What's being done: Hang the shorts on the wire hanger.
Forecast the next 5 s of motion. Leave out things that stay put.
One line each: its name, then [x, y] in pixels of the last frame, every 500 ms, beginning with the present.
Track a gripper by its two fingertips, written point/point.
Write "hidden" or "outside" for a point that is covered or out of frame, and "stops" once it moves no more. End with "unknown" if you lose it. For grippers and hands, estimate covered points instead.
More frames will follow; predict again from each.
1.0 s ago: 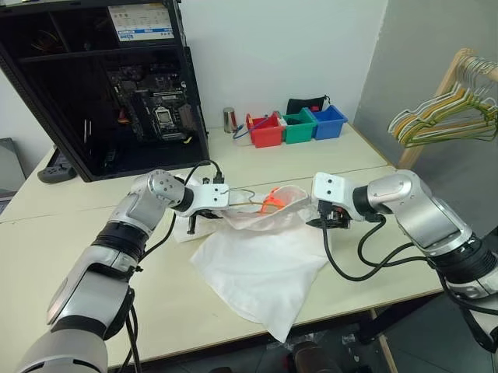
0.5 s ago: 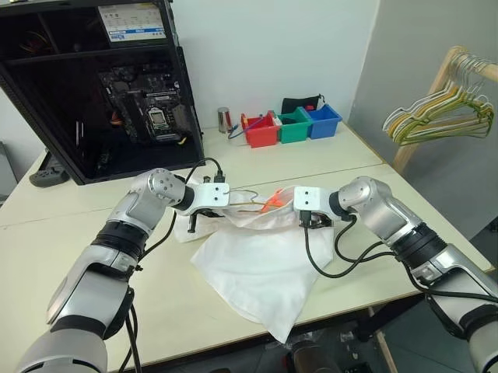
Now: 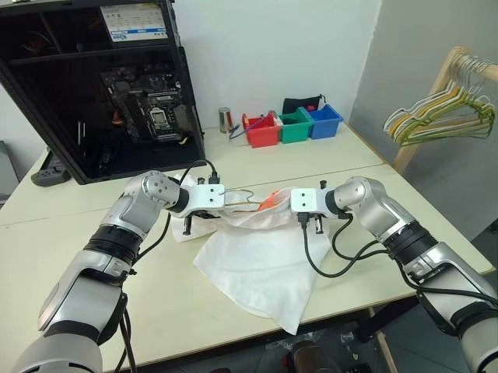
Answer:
white shorts: [256, 245] [261, 248] [267, 250] [306, 260] [365, 256] [424, 233] [441, 230] [458, 228] [468, 228] [467, 229] [464, 231]
yellow wire hanger: [247, 207] [257, 205] [267, 203] [330, 203] [421, 201] [491, 186] hidden hidden hidden hidden hidden
left gripper: [229, 209]/[228, 214] [226, 187]/[227, 206] [223, 166]/[225, 197] [260, 159]/[267, 193] [312, 155]/[323, 190] [354, 142]/[367, 180] [364, 131]/[379, 170] [374, 121]/[391, 159] [376, 115]/[395, 154] [372, 112]/[392, 150] [363, 114]/[383, 151]
right gripper: [281, 210]/[282, 206] [291, 211]/[292, 207] [301, 213]/[302, 209] [357, 232]/[359, 228] [429, 251]/[432, 247] [482, 241]/[486, 237] outside outside outside outside [471, 177]/[496, 175]

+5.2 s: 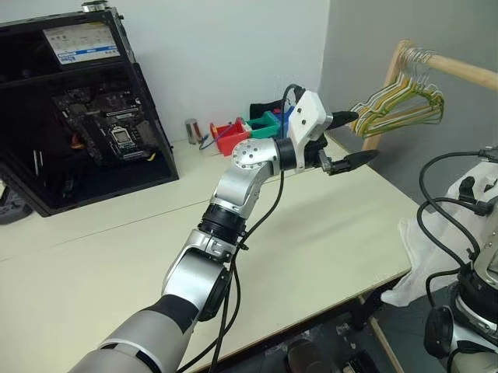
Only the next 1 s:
white shorts: [463, 232] [470, 253] [477, 274]
left gripper: [359, 116]/[379, 152] [271, 148]/[304, 168] [184, 180]/[229, 184]
right gripper: [471, 177]/[496, 175] [389, 180]/[425, 175] [308, 182]/[353, 175]

